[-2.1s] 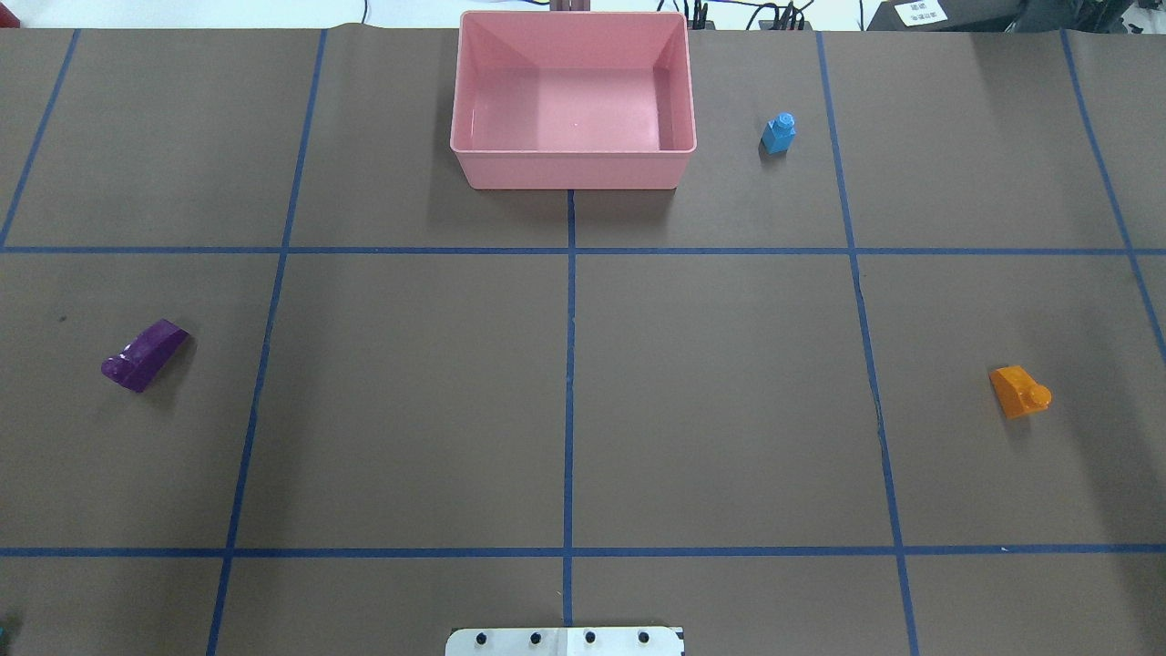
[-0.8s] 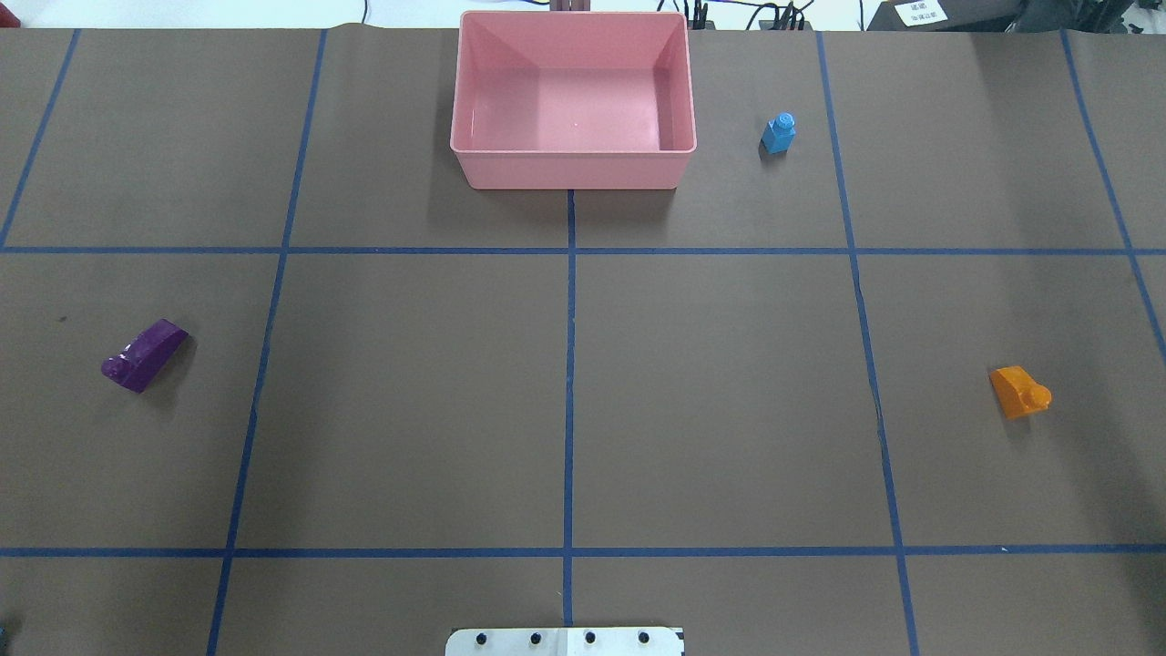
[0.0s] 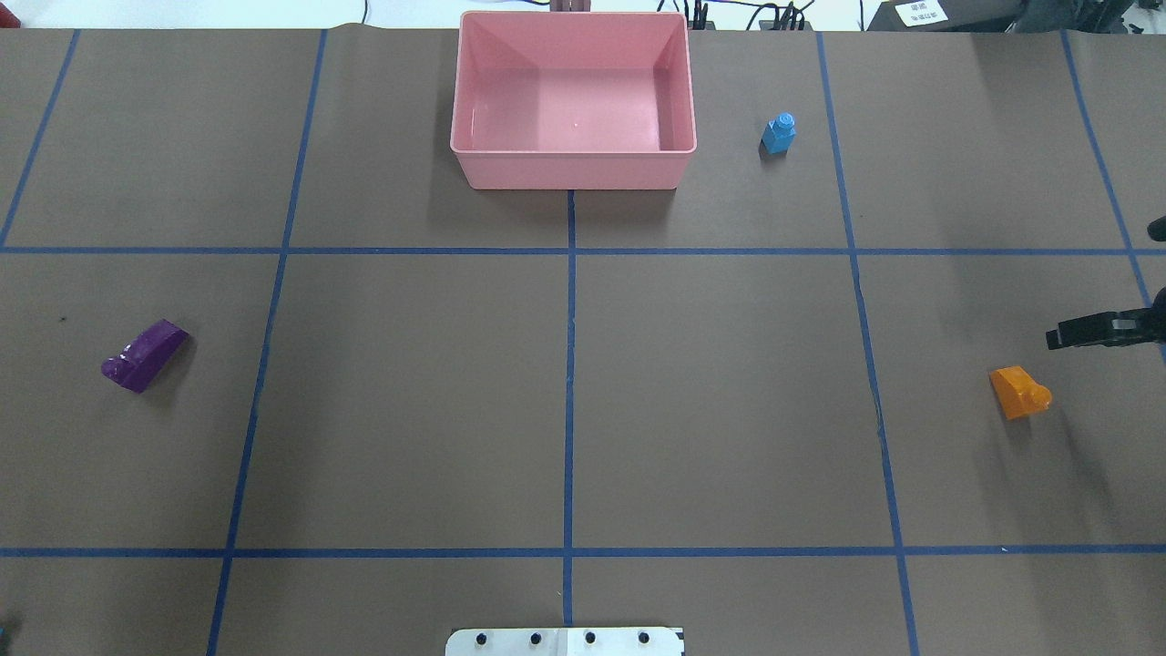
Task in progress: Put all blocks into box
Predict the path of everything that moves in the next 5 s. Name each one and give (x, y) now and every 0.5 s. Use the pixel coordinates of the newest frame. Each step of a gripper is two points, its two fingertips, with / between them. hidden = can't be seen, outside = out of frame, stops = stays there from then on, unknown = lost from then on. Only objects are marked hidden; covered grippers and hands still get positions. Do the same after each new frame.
orange block: (1020, 392) (1020, 392) (1019, 389) (1000, 353) (968, 304) (855, 192) (725, 103) (663, 71) (651, 82) (648, 99) (644, 117)
robot's right gripper: (1016, 350)/(1082, 344) (995, 377)/(1058, 368) (1003, 393)/(1047, 387) (1010, 394)/(1034, 390) (968, 317)/(991, 314) (856, 203)/(881, 202) (702, 99)/(727, 99) (646, 71)/(670, 72) (637, 84)/(672, 84) (621, 75)/(684, 76) (619, 64)/(687, 66)

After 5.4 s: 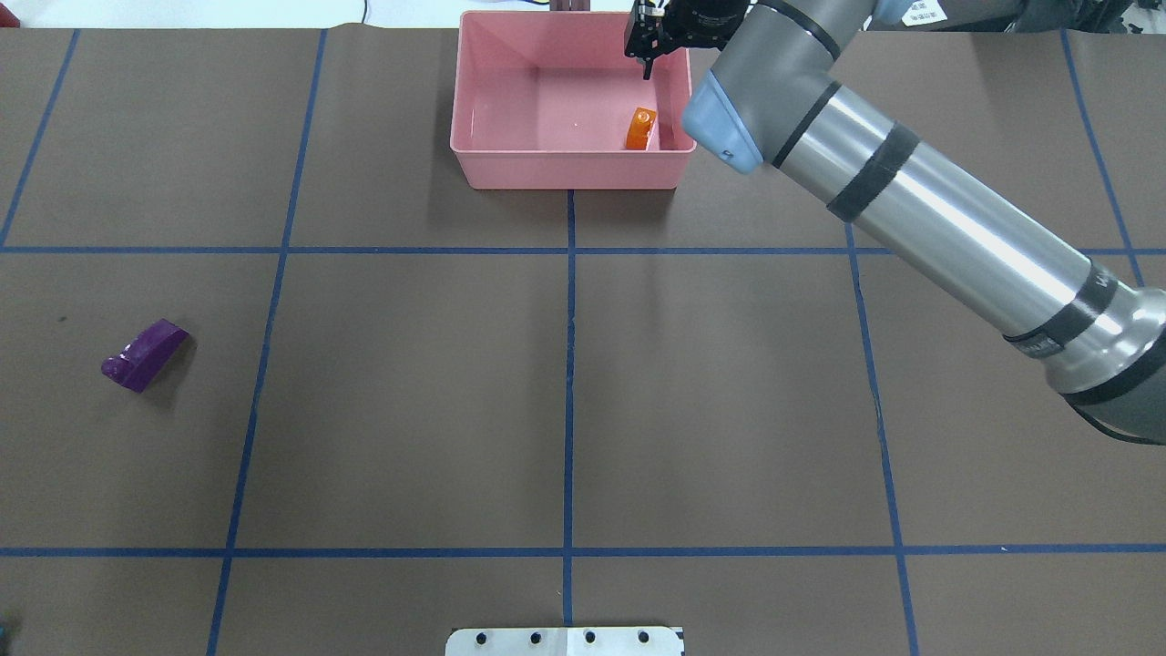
purple block: (146, 355) (146, 355) (146, 355) (146, 355) (146, 355) (146, 355) (157, 343) (218, 288) (336, 190) (451, 98) (494, 77)
robot's left gripper: outside (3, 265)/(55, 305) (58, 301)/(108, 343) (93, 324)/(142, 362) (106, 339)/(150, 374) (126, 357)/(147, 374) (132, 353)/(150, 366) (197, 304)/(221, 309) (323, 205)/(348, 203) (441, 97)/(467, 92) (489, 38)/(515, 34)
robot's right gripper: (652, 79)/(725, 80) (777, 144)/(855, 139) (895, 226)/(977, 220) (957, 274)/(1037, 267) (967, 279)/(1047, 273) (966, 280)/(1045, 273) (960, 276)/(1040, 269) (937, 257)/(1016, 249) (917, 241)/(995, 231) stops

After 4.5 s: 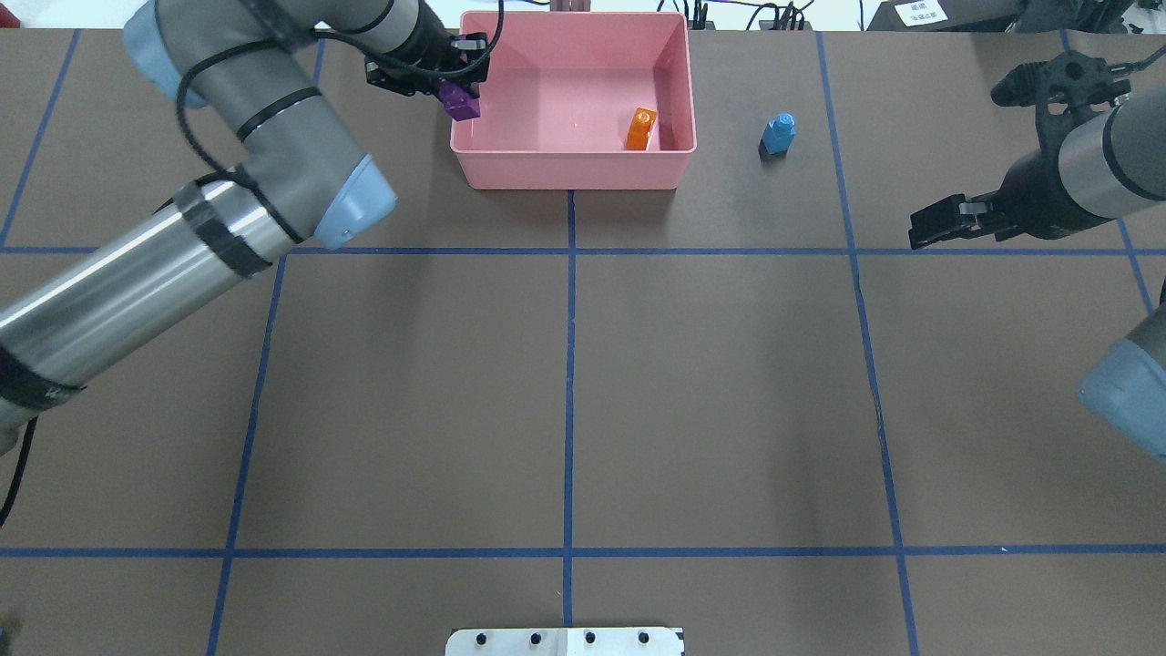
purple block: (457, 93) (496, 76) (527, 91) (534, 126) stops
small blue block: (778, 133) (778, 133) (778, 133) (778, 133) (778, 133) (778, 133) (778, 133) (778, 133) (773, 119) (744, 49) (663, 33)
robot's left gripper: (447, 90)/(473, 86) (490, 38)/(516, 33) (506, 77)/(543, 74) (486, 86)/(552, 88) (394, 122)/(460, 136) (267, 162)/(333, 189) (255, 172)/(320, 199) stops
robot's right gripper: (916, 240)/(994, 231) (913, 239)/(991, 230) (903, 232)/(980, 222) (900, 230)/(976, 221) (859, 185)/(928, 178) (801, 126)/(865, 119) (767, 118)/(826, 110) (764, 132)/(807, 126) (767, 123)/(788, 120) (746, 41)/(769, 43) (660, 22)/(686, 25)

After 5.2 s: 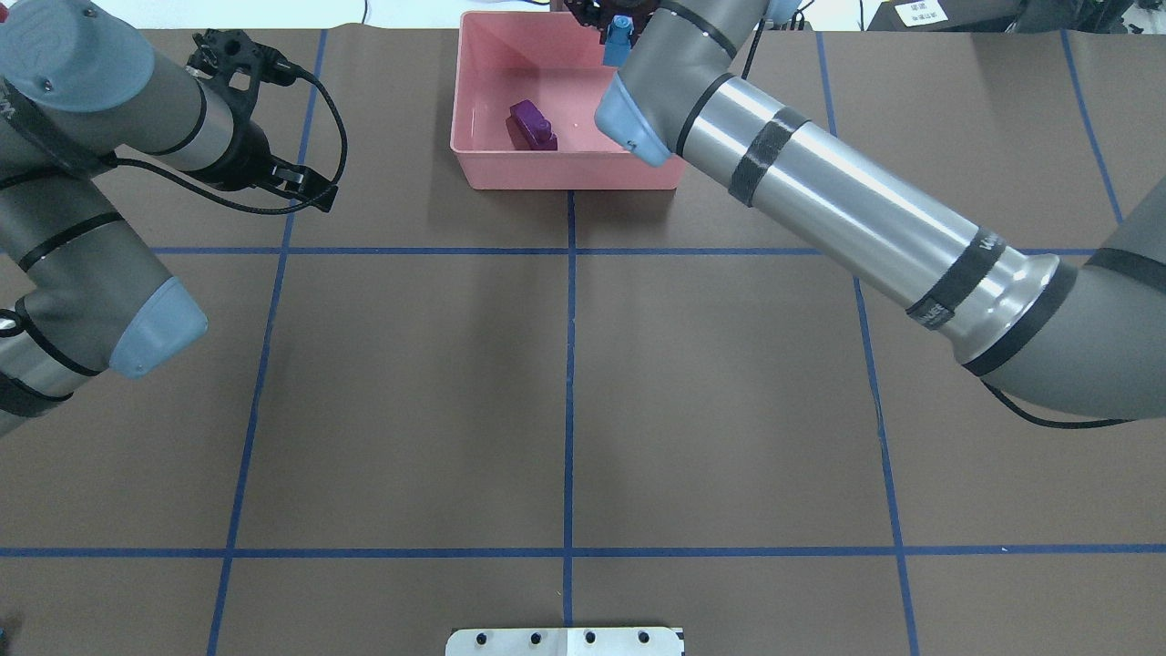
small blue block: (618, 42) (572, 96) (569, 128) stops
robot's left gripper: (258, 178)/(326, 201) (258, 180)/(325, 202) (257, 182)/(324, 204) (246, 187)/(313, 210) (161, 243)/(232, 266) (131, 282)/(201, 303) (98, 304)/(171, 325) (77, 320)/(152, 336) (50, 342)/(128, 355) outside/(80, 422) (5, 522)/(85, 532)
robot's right gripper: (612, 41)/(638, 44) (564, 91)/(587, 95) (552, 101)/(598, 107) (547, 73)/(613, 78) (601, 85)/(678, 82) (678, 98)/(768, 92) (732, 81)/(831, 68) (788, 93)/(894, 77) (844, 139)/(951, 121) (958, 249)/(1065, 226) (1107, 348)/outside

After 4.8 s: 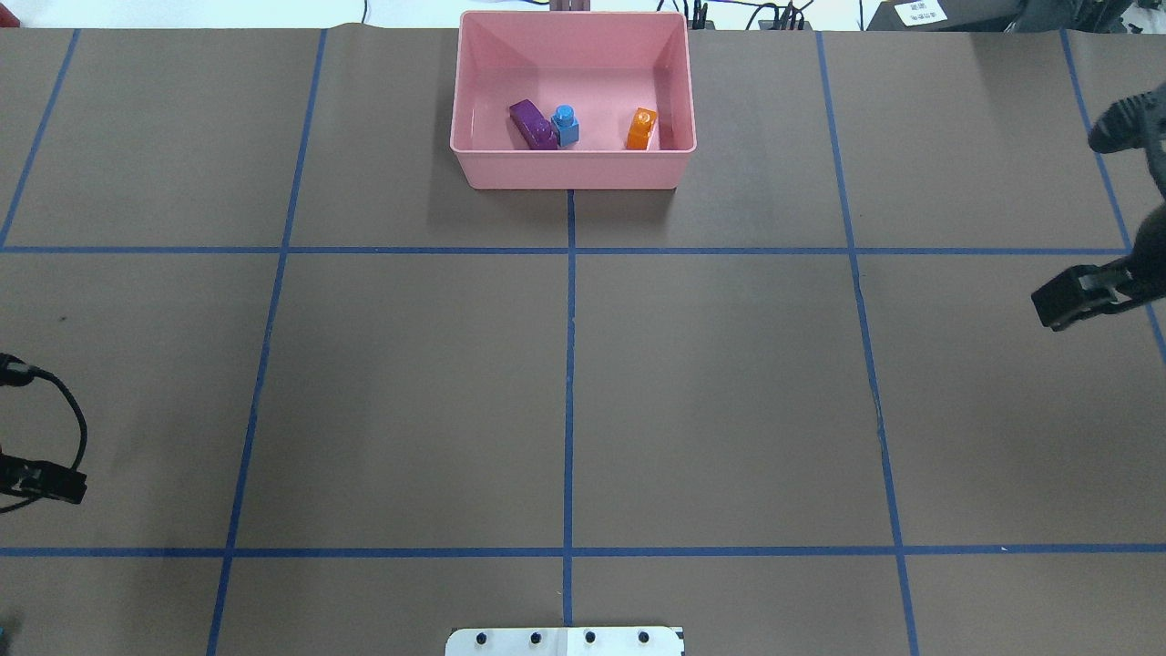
long blue block: (2, 640) (2, 640) (2, 640) (2, 640) (2, 640) (7, 641) (28, 608) (163, 453) (294, 295) (388, 177) (449, 99)
robot's left gripper: outside/(79, 492) outside/(35, 580) outside outside outside outside (21, 612)/(47, 617) (154, 454)/(178, 456) (283, 288)/(310, 285) (422, 128)/(450, 120) (498, 12)/(525, 3)
robot's right gripper: (1052, 315)/outside (1153, 364)/outside (1159, 361)/outside (1159, 357)/outside (1158, 356)/outside (1155, 356)/outside (1148, 355)/outside (1142, 351)/outside (1120, 333)/outside (1125, 294)/outside (1132, 250)/outside

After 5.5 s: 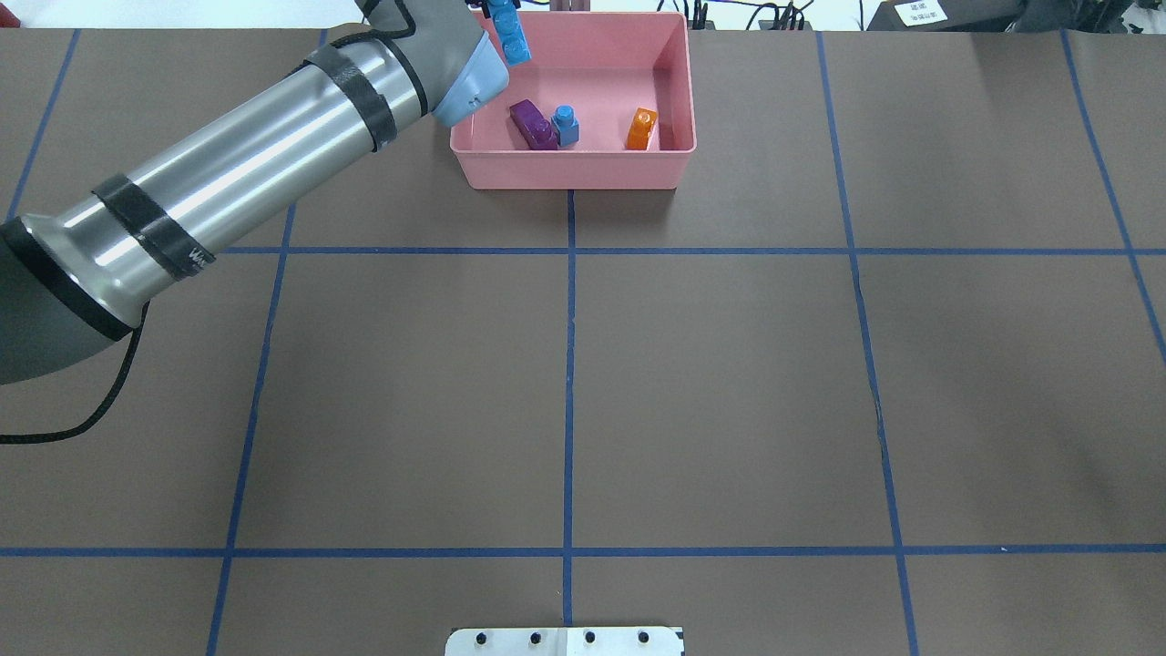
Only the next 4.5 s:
long blue block: (508, 22) (500, 98) (489, 109) stops
robot's left gripper: (485, 10)/(510, 2) (480, 41)/(521, 30) (431, 74)/(498, 69) (297, 114)/(365, 132) (100, 117)/(166, 148) (61, 116)/(126, 150) stops

